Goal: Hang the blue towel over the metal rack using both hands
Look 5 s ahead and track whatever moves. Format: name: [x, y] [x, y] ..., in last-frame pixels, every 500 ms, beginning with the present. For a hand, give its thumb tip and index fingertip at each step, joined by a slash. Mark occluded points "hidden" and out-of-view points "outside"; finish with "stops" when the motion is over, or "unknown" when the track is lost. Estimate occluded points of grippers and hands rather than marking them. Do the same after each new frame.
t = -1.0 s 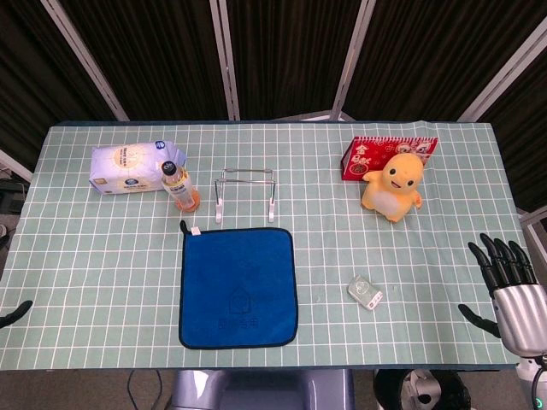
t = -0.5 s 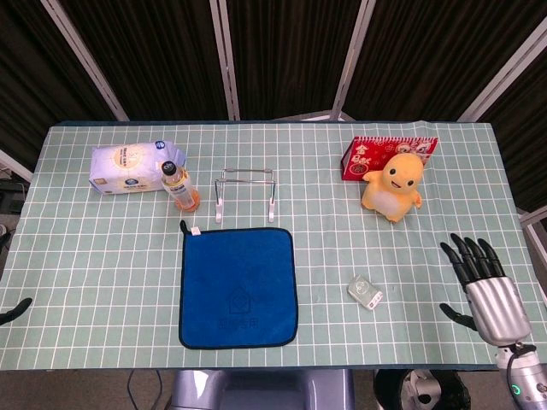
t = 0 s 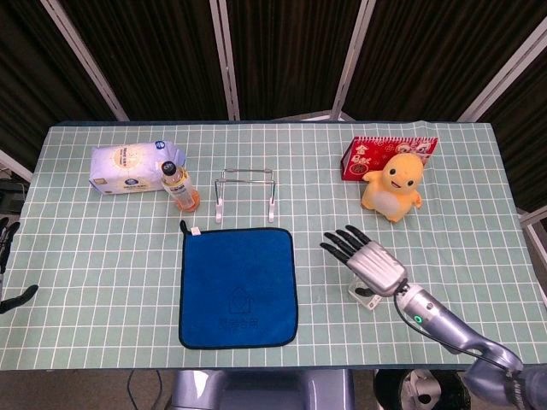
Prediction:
left robot hand: [37, 287]/[19, 224] [38, 284]/[23, 221] [38, 284]/[23, 221] [38, 284]/[23, 221] [38, 284]/[23, 221] [54, 282]/[45, 220] [105, 270]/[116, 227] [161, 283]/[182, 256] [179, 290]/[203, 266] [187, 290]/[208, 268] [194, 285]/[209, 270]
right robot hand: [356, 290]/[321, 244] [322, 284]/[283, 251] [304, 289]/[264, 258] [297, 285]/[259, 255] [284, 283]/[253, 258] [277, 280]/[258, 265] [275, 278]/[264, 269] stops

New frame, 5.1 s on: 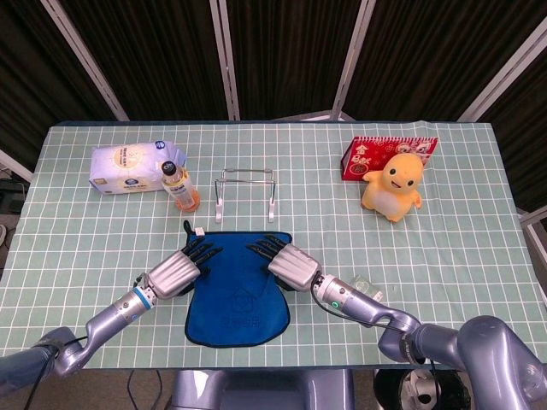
blue towel: [238, 289] [236, 284] [234, 249] [241, 209] [251, 187] [247, 186] [238, 193] [232, 195] stops
left robot hand: [196, 284]/[209, 271] [193, 276]/[205, 262] [183, 237]/[193, 221] [187, 198]/[196, 179] [197, 173]/[206, 151] [193, 172]/[200, 150] [182, 176]/[188, 157] [175, 180]/[181, 161] [174, 181]/[184, 161] [178, 185]/[186, 131] [170, 192]/[177, 131]
right robot hand: [275, 278]/[263, 270] [272, 274]/[260, 264] [273, 234]/[261, 221] [286, 194]/[276, 177] [297, 172]/[288, 154] [296, 174]/[287, 157] [289, 183]/[280, 166] [284, 186]/[273, 166] [284, 184]/[268, 155] [295, 192]/[275, 140] [327, 206]/[306, 153]

